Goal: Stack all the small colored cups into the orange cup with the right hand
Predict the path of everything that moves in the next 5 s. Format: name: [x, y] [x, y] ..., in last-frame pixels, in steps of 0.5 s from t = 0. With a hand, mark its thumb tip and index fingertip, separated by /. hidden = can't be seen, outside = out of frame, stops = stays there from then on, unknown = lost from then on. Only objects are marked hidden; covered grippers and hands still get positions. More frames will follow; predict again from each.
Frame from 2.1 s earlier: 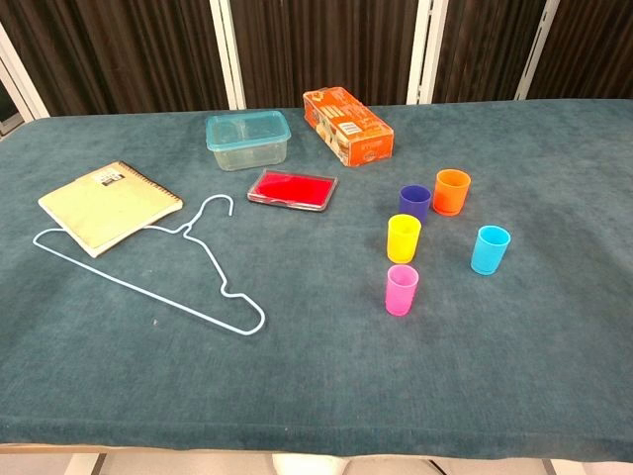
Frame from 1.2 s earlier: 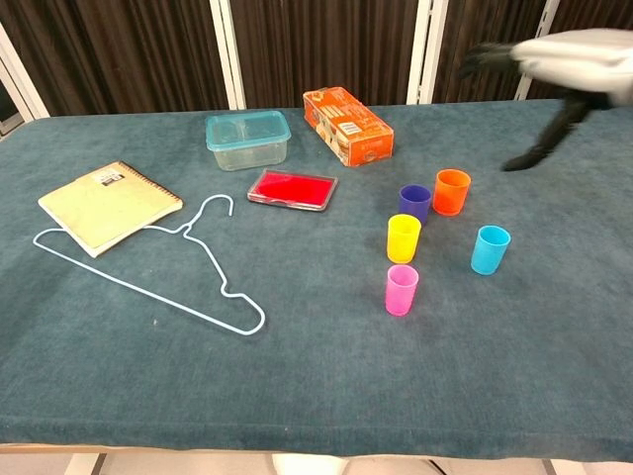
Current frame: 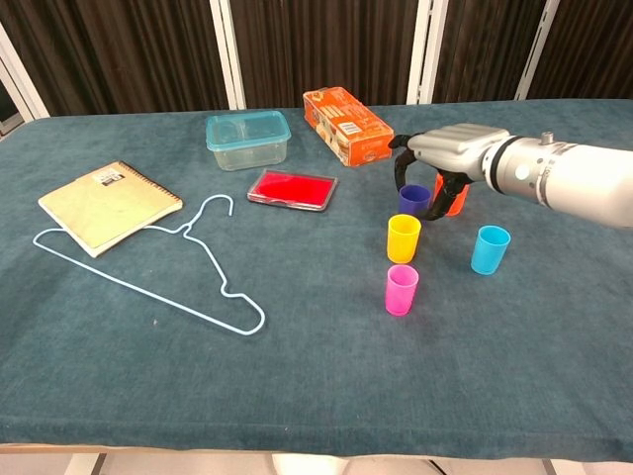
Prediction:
dark purple cup: [413, 206] [431, 146] [451, 155] hidden hidden hidden [451, 191] stops
yellow cup: [403, 238] [403, 238] [403, 238] [403, 238] [403, 238] [403, 229] [403, 179] [449, 158] [456, 169] [452, 186] [451, 190]
right robot hand: [421, 216]/[401, 189] [435, 154]/[421, 124] [455, 162]/[441, 136] [441, 204]/[416, 171] [410, 248]/[369, 204] [415, 238]/[390, 207] [412, 190]/[397, 156] [454, 166]/[446, 136] [463, 174]/[448, 139] [456, 206]/[411, 137] [495, 249]/[451, 203]

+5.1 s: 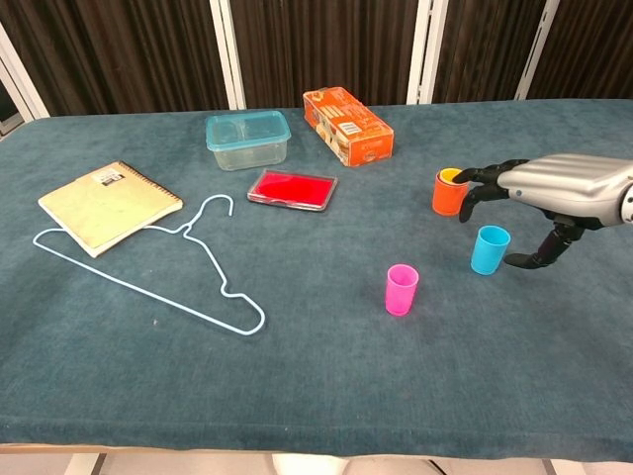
light blue cup: [490, 249] [491, 244] [483, 196] [463, 138] [456, 167] [452, 189] stops
pink cup: [401, 290] [401, 290] [401, 290] [401, 290] [401, 290] [401, 290] [401, 290] [400, 281] [416, 234] [458, 152] [456, 166]
right robot hand: [505, 258]/[463, 220] [498, 252]/[477, 229] [488, 202]/[473, 179] [465, 143]/[456, 120] [463, 173]/[449, 145] [423, 217]/[377, 148] [426, 292]/[380, 246] [411, 291]/[385, 262] [424, 243]/[409, 217] [462, 159]/[456, 133] outside

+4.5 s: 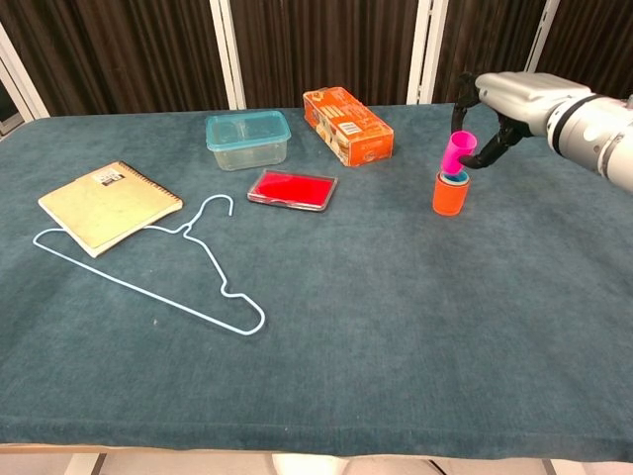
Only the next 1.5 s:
pink cup: [458, 152] [456, 166] [453, 180] [452, 188]
robot's right hand: [455, 111] [460, 128] [563, 132] unknown

